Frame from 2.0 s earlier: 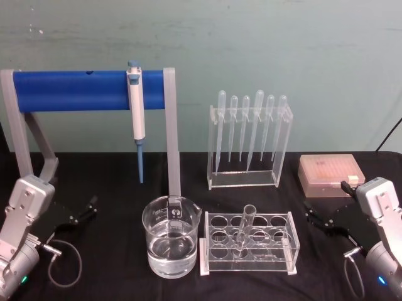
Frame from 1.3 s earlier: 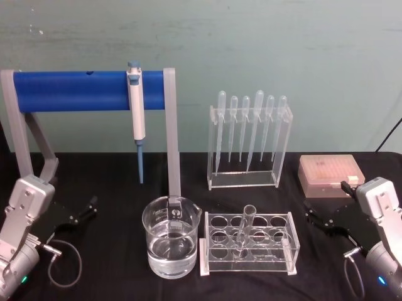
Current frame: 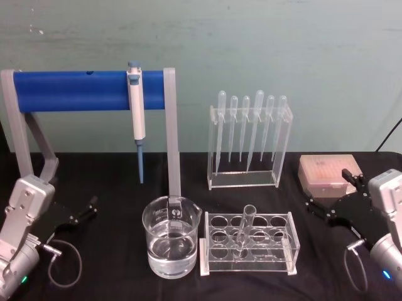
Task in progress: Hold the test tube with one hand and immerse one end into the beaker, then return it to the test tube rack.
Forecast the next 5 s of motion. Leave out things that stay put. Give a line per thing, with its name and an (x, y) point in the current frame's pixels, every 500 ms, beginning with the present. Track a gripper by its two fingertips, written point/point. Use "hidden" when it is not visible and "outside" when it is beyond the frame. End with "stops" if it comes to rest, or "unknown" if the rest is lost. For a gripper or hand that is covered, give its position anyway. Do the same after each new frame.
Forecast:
glass test tube: (244, 231) (244, 231) (244, 231) (244, 231) (244, 231) (244, 231) (244, 231) (244, 231) (245, 229) (247, 226) (247, 214)
robot's right gripper: (307, 193)/(344, 173) (309, 215)/(341, 189) (281, 265)/(299, 224) (255, 257)/(270, 213) (241, 246)/(257, 206) (235, 241)/(251, 201) (227, 234)/(242, 195) (228, 232)/(242, 196) (231, 223)/(238, 205) (234, 219)/(238, 209) (233, 205)/(237, 195)

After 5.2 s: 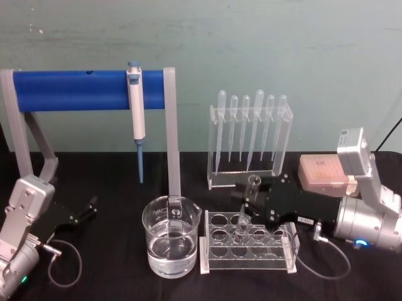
glass test tube: (247, 209) (241, 191) (227, 166) (190, 152) (182, 179) (180, 203) (179, 210) stops
robot's right gripper: (234, 196)/(237, 187) (227, 174)/(231, 165) (213, 146)/(217, 137) (173, 135)/(177, 125) (165, 162)/(168, 153) (163, 193)/(166, 184) (163, 199)/(166, 189) stops

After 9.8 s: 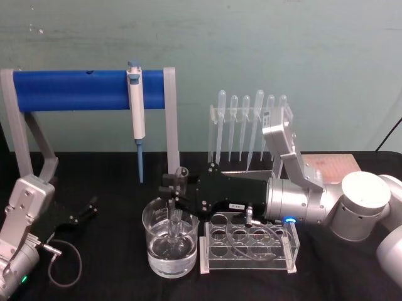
glass test tube: (178, 204) (178, 189) (182, 174) (210, 172) (233, 178) (254, 190) (262, 197) (263, 201) (258, 205) (255, 205) (252, 209)
robot's right gripper: (162, 191)/(165, 182) (161, 174)/(164, 164) (166, 158)/(169, 148) (188, 151)/(191, 140) (226, 164)/(230, 153) (243, 176)/(247, 165) (248, 184)/(252, 174) (251, 187)/(254, 177) (245, 190)/(249, 180) (241, 190)/(244, 181) (240, 196)/(243, 186)

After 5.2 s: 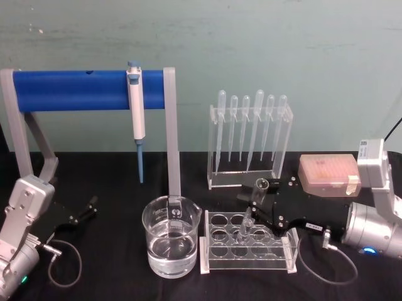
glass test tube: (252, 211) (251, 219) (249, 226) (250, 226) (249, 228) stops
robot's right gripper: (240, 199)/(243, 189) (237, 211)/(241, 201) (236, 218)/(239, 208) (238, 218)/(242, 208) (238, 219)/(241, 209) (239, 220)/(243, 210) (237, 222)/(243, 207) (232, 231)/(245, 196) (242, 206)/(265, 161) (289, 173)/(329, 145) (287, 181)/(325, 164)

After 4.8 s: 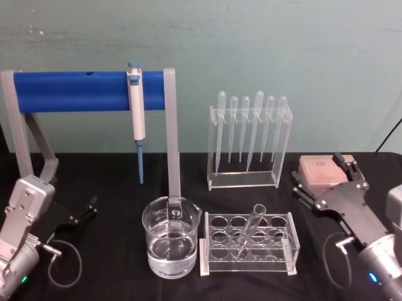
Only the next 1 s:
robot's right gripper: (294, 175)/(334, 157) (284, 187)/(321, 175) (283, 187)/(320, 175)

